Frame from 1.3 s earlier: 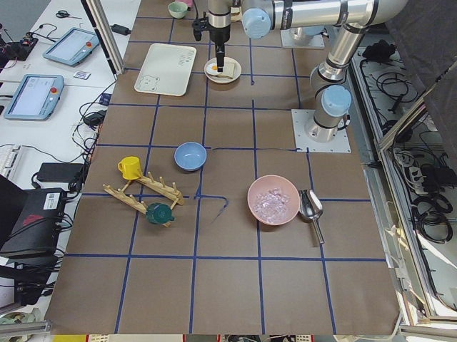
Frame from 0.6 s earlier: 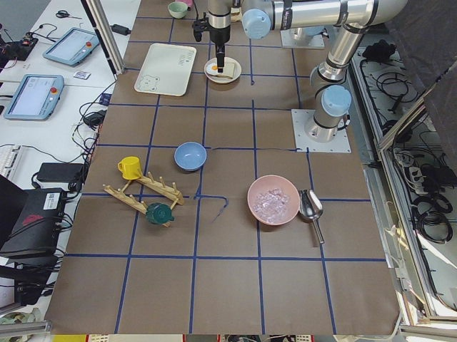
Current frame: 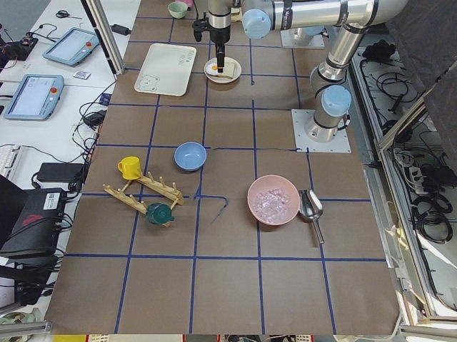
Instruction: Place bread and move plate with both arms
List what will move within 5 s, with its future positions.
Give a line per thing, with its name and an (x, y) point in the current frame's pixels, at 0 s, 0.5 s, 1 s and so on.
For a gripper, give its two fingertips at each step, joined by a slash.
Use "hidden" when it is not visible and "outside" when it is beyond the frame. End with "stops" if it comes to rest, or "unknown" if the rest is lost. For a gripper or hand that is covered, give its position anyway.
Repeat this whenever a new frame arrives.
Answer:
robot's right gripper: outside outside outside outside outside outside (221, 9)/(221, 2) (224, 11)/(224, 6) (227, 13)/(227, 9) (228, 15)/(228, 10) (230, 14)/(230, 12)

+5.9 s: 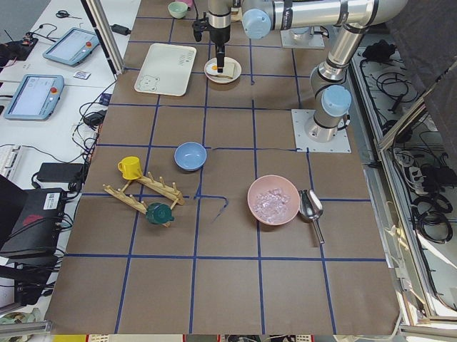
plain bread slice: (230, 11) hidden hidden hidden (214, 33) (217, 40) (221, 50) (224, 57) (224, 60) (222, 66) (222, 68)
robot's right gripper: (228, 11)/(228, 11) (224, 6)/(224, 6) outside outside (216, 23)/(216, 23) (224, 46)/(224, 46) (225, 50)/(225, 50) (225, 51)/(225, 51) (226, 53)/(226, 53) (223, 56)/(224, 53) (218, 55)/(219, 46)

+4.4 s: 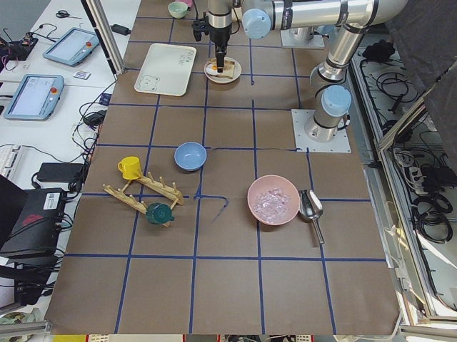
robot's left gripper: (220, 74)/(219, 60) (220, 74)/(219, 60) (221, 74)/(220, 60) (220, 78)/(219, 64) (215, 81)/(214, 67) (211, 84)/(211, 70) (214, 82)/(215, 73) (214, 85)/(216, 76) (217, 88)/(219, 80) (219, 88)/(220, 80) (220, 85)/(220, 84)
robot's right gripper: (224, 54)/(224, 54) (220, 57)/(221, 48) (209, 23)/(208, 13) outside outside stops

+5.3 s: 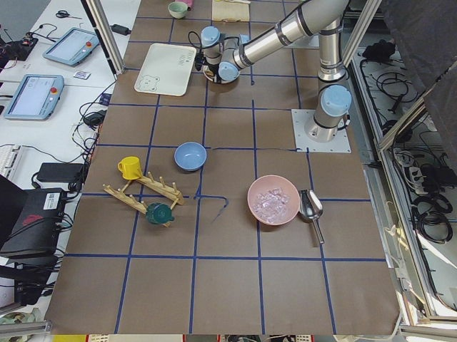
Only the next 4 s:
round cream plate: (221, 69) (205, 63) (189, 58) (174, 54) (170, 59) (165, 65) stops
robot's left gripper: (219, 83)/(219, 83) (210, 75)/(210, 74) (196, 71)/(196, 71) (173, 68)/(173, 67) (161, 74)/(161, 74) (162, 78)/(162, 78) (159, 79)/(159, 71) (164, 80)/(163, 64) (184, 74)/(183, 60)

